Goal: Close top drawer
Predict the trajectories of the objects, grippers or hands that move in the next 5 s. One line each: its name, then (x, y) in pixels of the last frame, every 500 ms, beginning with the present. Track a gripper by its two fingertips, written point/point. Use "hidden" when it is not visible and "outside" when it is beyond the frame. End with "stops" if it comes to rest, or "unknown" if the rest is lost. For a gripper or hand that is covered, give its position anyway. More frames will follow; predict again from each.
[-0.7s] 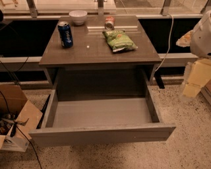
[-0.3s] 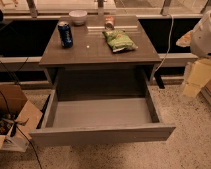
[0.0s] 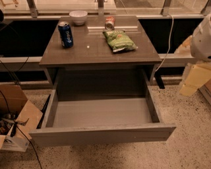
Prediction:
gray top drawer: (102, 108) (102, 108) (102, 108) (102, 108) (102, 108) (102, 108) (102, 108) (102, 107) (102, 105) (101, 102) (101, 98)
robot gripper with yellow fingers: (175, 53)/(181, 97) (173, 79)/(177, 95) (172, 95)/(175, 102) (170, 106)/(173, 112) (168, 118)/(171, 122) (164, 127)/(167, 131) (163, 135)/(166, 139) (160, 137)/(163, 142) (154, 133)/(157, 137) (149, 128)/(152, 132) (146, 122)/(149, 126)

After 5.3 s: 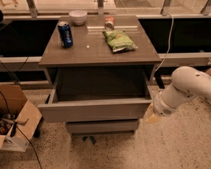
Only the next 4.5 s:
gray top drawer: (101, 95) (100, 93) (100, 92) (100, 90) (100, 88) (99, 86) (99, 84) (99, 83) (99, 83) (99, 81)
robot gripper with yellow fingers: (144, 119)/(147, 123) (140, 113)/(143, 116) (136, 107)/(138, 110) (133, 101)/(135, 104) (131, 96)/(133, 99) (129, 92)/(131, 94) (128, 89)/(130, 91) (128, 86)/(129, 92) (128, 83)/(127, 97) (130, 79)/(128, 104)

